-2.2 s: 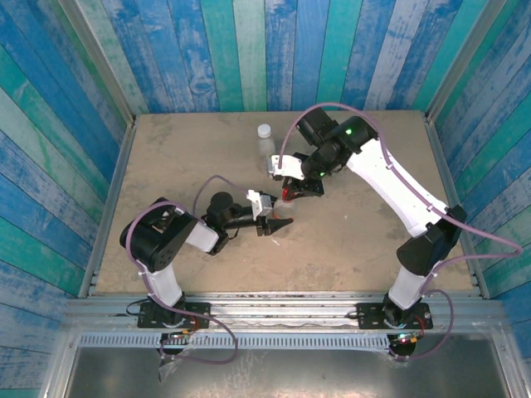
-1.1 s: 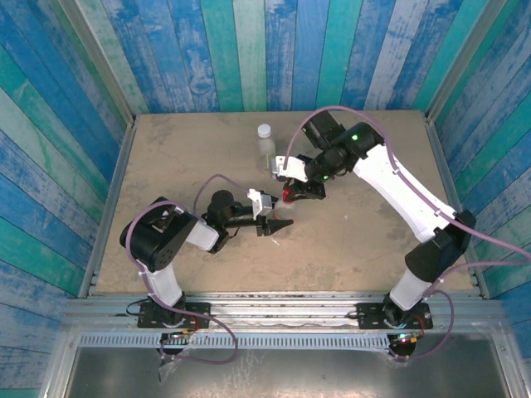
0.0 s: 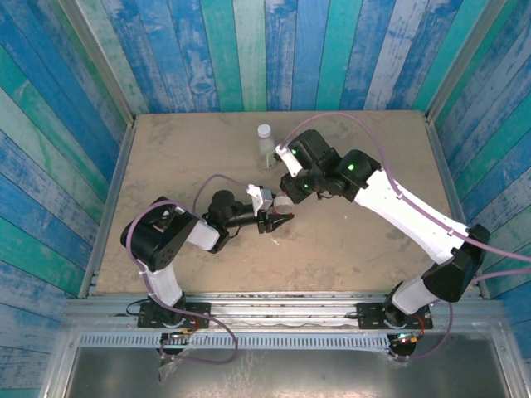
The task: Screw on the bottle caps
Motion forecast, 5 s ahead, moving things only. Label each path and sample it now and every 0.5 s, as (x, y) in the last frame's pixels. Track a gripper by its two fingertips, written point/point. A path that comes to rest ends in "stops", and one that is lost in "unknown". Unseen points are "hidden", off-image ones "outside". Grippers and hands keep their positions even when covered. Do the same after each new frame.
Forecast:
robot's right gripper: (282, 188)/(289, 183) (281, 185)/(290, 182) (278, 199)/(297, 190) (289, 195)/(305, 177) (296, 200)/(299, 181) (294, 202)/(294, 189) (293, 202)/(293, 189) (292, 201)/(292, 191) (292, 201)/(292, 191) (290, 200)/(292, 191) (283, 194)/(290, 187)

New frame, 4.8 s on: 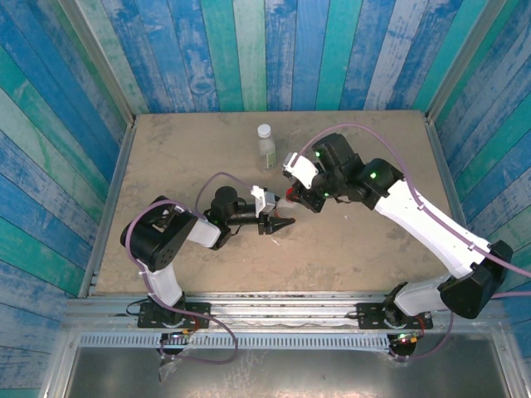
robot's right gripper: (288, 198)/(293, 189) (281, 192)/(290, 187) (279, 195)/(293, 187) (289, 179)/(308, 166) (291, 172)/(298, 169) (285, 183)/(288, 180) (286, 187)/(290, 184) (289, 190)/(292, 188) (293, 194)/(300, 190) (287, 184)/(291, 181) (294, 198)/(297, 197)

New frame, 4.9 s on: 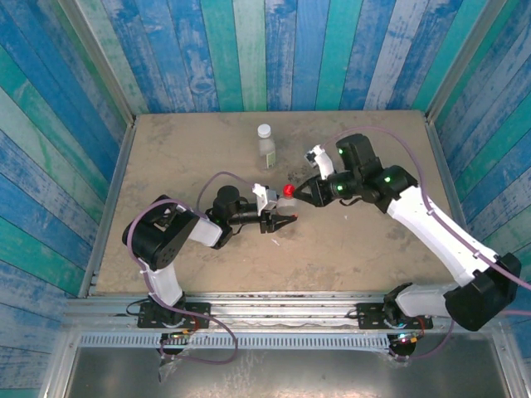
red bottle cap: (289, 190) (289, 190) (289, 190) (289, 190) (288, 189) (287, 188) (287, 189) (287, 189) (287, 193) (288, 199) (288, 204)
clear bottle with red label: (286, 206) (286, 206) (286, 206) (286, 206) (286, 205) (285, 204) (285, 205) (285, 205) (283, 207) (280, 210) (278, 213)
robot's left gripper: (293, 203)/(296, 218) (293, 202)/(296, 218) (293, 204)/(296, 219) (293, 202)/(296, 217) (292, 202)/(296, 217) (292, 202)/(295, 216) (292, 201)/(295, 216) (292, 204)/(295, 218) (291, 201)/(295, 215) (286, 202)/(290, 218) (285, 209)/(288, 227)
robot's right gripper: (293, 194)/(296, 193) (290, 186)/(297, 183) (292, 190)/(294, 189) (291, 193)/(298, 190) (284, 183)/(287, 181) (289, 201)/(295, 197) (282, 183)/(288, 180) (291, 190)/(293, 189) (290, 204)/(299, 196) (297, 218)/(298, 196) (293, 216)/(293, 198)

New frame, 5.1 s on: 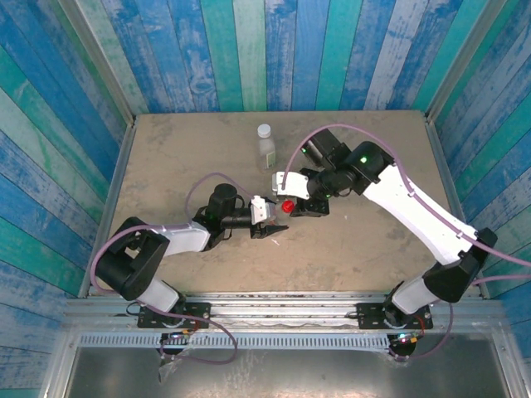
red bottle cap: (288, 206) (287, 205) (287, 201) hidden (288, 200) hidden hidden hidden hidden (282, 196) (287, 217)
clear bottle with red label: (277, 214) (276, 213) (275, 206) (273, 199) (274, 210) (274, 222) (273, 220) (270, 207) (267, 195) (269, 200) (273, 220)
robot's left gripper: (286, 210)/(288, 228) (286, 211)/(287, 229) (281, 199)/(286, 215) (275, 188)/(283, 203) (279, 205)/(284, 222) (282, 215)/(284, 233) (281, 217)/(283, 235) (272, 194)/(279, 211) (264, 180)/(273, 195) (273, 194)/(280, 211) (282, 211)/(284, 230)
robot's right gripper: (292, 215)/(291, 198) (287, 214)/(286, 203) (284, 201)/(288, 192) (284, 190)/(293, 187) (297, 223)/(300, 198) (295, 229)/(290, 212) (292, 224)/(289, 214) (284, 206)/(286, 196) (274, 185)/(283, 182) (282, 212)/(289, 186) (284, 221)/(281, 205)

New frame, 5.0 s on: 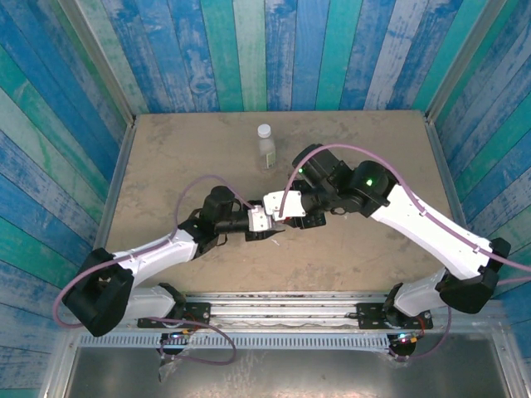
red bottle cap: (287, 217) (286, 218) (285, 214) hidden hidden hidden hidden (286, 211) (283, 197) hidden hidden
clear bottle with red label: (273, 220) (273, 221) (272, 217) (268, 192) (268, 191) (270, 203) (272, 214) (272, 214) (271, 201) (272, 208) (272, 216)
robot's left gripper: (282, 211)/(284, 230) (283, 212)/(284, 231) (280, 206)/(283, 225) (268, 180)/(277, 195) (271, 185)/(279, 202) (281, 207)/(284, 226) (282, 212)/(283, 231) (281, 211)/(283, 229) (270, 183)/(278, 200) (270, 185)/(278, 202) (281, 209)/(283, 227)
robot's right gripper: (284, 221)/(281, 205) (284, 225)/(280, 210) (283, 219)/(281, 208) (278, 191)/(285, 185) (276, 195)/(292, 179) (287, 226)/(284, 207) (287, 227)/(284, 213) (285, 222)/(283, 213) (281, 197)/(287, 191) (281, 202)/(295, 188) (290, 227)/(287, 207)

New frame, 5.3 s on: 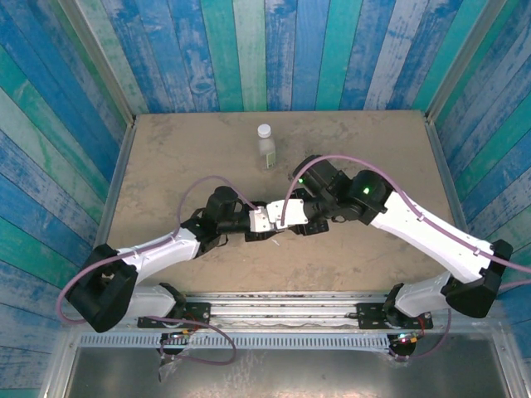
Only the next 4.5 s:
red bottle cap: hidden hidden (286, 216) hidden hidden (297, 184) (294, 187) (288, 179) stops
clear bottle with red label: (273, 221) (273, 220) (273, 215) (276, 201) (281, 200) (284, 193) (284, 196) stops
robot's left gripper: (281, 212)/(283, 231) (281, 212)/(283, 231) (280, 204)/(283, 222) (277, 194)/(282, 211) (272, 190)/(283, 218) (275, 185)/(288, 213) (287, 189)/(294, 207) (282, 187)/(291, 203) stops
robot's right gripper: (290, 228)/(286, 211) (286, 224)/(283, 214) (286, 218)/(286, 208) (284, 203)/(291, 198) (293, 193)/(301, 188) (293, 187)/(300, 182) (293, 192)/(299, 186) (293, 187)/(314, 166) (303, 204)/(322, 174) (304, 211)/(321, 181)

